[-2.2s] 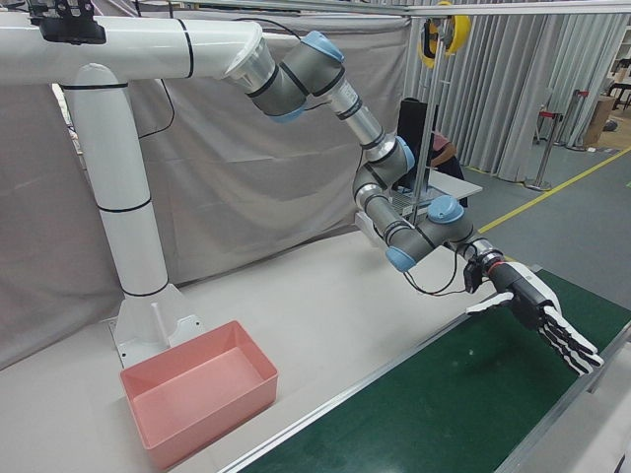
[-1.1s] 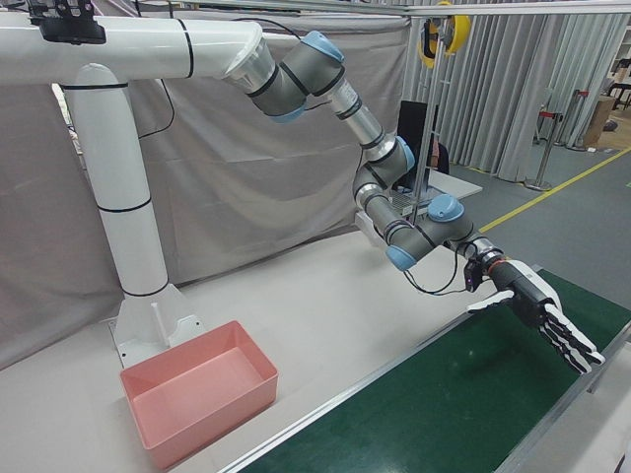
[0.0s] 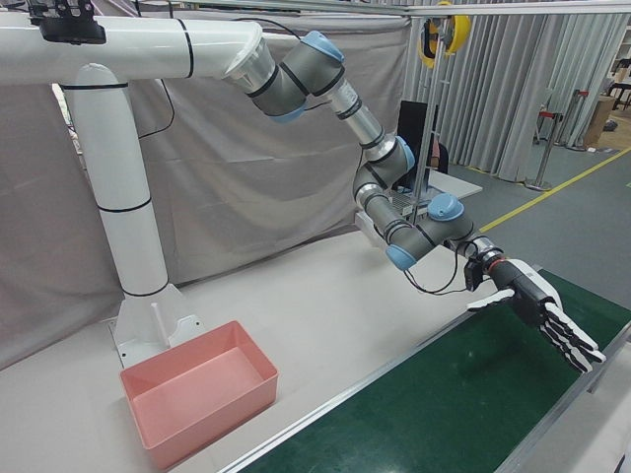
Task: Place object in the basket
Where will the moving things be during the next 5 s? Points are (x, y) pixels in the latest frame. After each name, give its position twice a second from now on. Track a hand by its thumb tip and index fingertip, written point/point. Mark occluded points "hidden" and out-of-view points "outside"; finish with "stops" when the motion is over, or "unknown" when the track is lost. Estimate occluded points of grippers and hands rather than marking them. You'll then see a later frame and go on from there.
five-fingered robot hand: (467, 306)/(604, 359) (467, 306)/(604, 359) (466, 306)/(604, 360) (466, 306)/(603, 359) (465, 306)/(603, 359) (463, 303)/(603, 358) (462, 301)/(604, 355) (460, 297)/(605, 351) (459, 294)/(607, 346) stops

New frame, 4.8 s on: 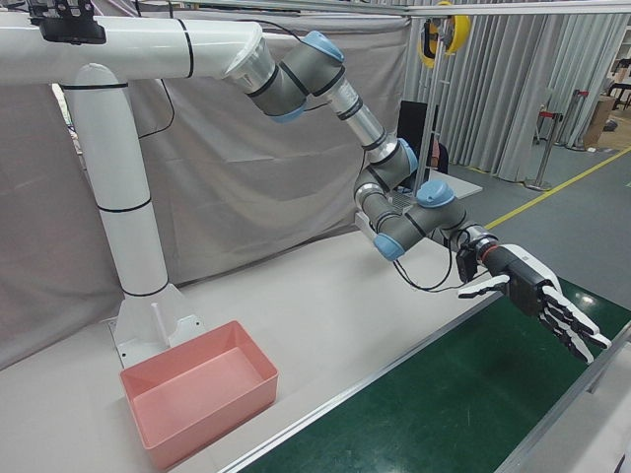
bunch of yellow bananas: hidden hidden hidden hidden hidden (327, 470) (337, 467) (347, 464) (351, 463) (353, 463) (360, 461)
five-fingered robot hand: (458, 294)/(609, 345) (460, 294)/(614, 340) (462, 294)/(618, 335) (445, 307)/(601, 357) (434, 319)/(581, 375) (423, 330)/(562, 391) (415, 335)/(546, 402) (407, 341)/(531, 414) (403, 346)/(527, 417) (400, 352)/(526, 418) (387, 359)/(503, 422)

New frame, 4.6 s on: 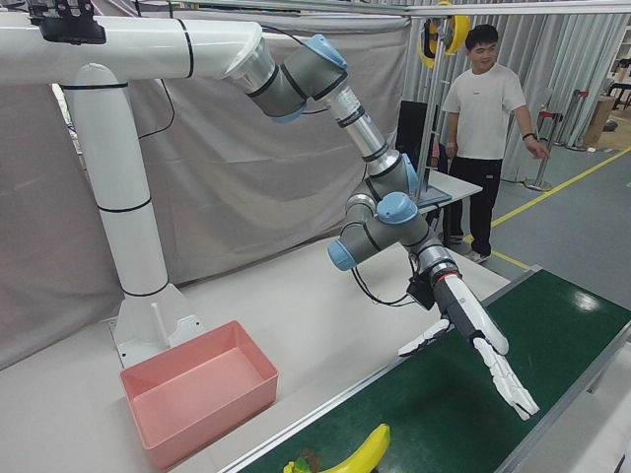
bunch of yellow bananas: (353, 463) (362, 460) (371, 458) (380, 455) (388, 452) (397, 449) (408, 442) (412, 436) (408, 429) (392, 422) (351, 370)
five-fingered robot hand: (399, 353)/(525, 418) (384, 360)/(498, 423) (368, 368)/(471, 429) (359, 376)/(454, 434) (355, 384)/(448, 439) (351, 392)/(441, 445) (358, 407)/(433, 455) (362, 416)/(415, 461) (362, 417)/(399, 453) (358, 403)/(393, 416) (335, 342)/(362, 353)

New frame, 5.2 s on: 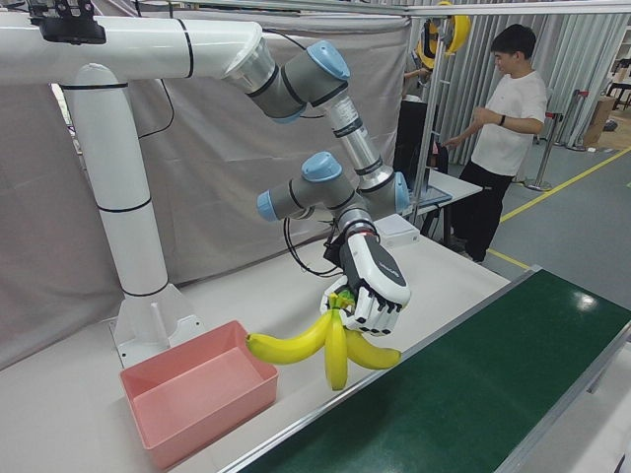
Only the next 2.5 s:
bunch of yellow bananas: (330, 343) (263, 327) (220, 334) (200, 364) (181, 392) (182, 392)
five-fingered robot hand: (323, 310)/(346, 322) (266, 295)/(272, 318) (226, 287)/(229, 326) (204, 286)/(215, 347) (183, 285)/(201, 367) (195, 263)/(211, 342)

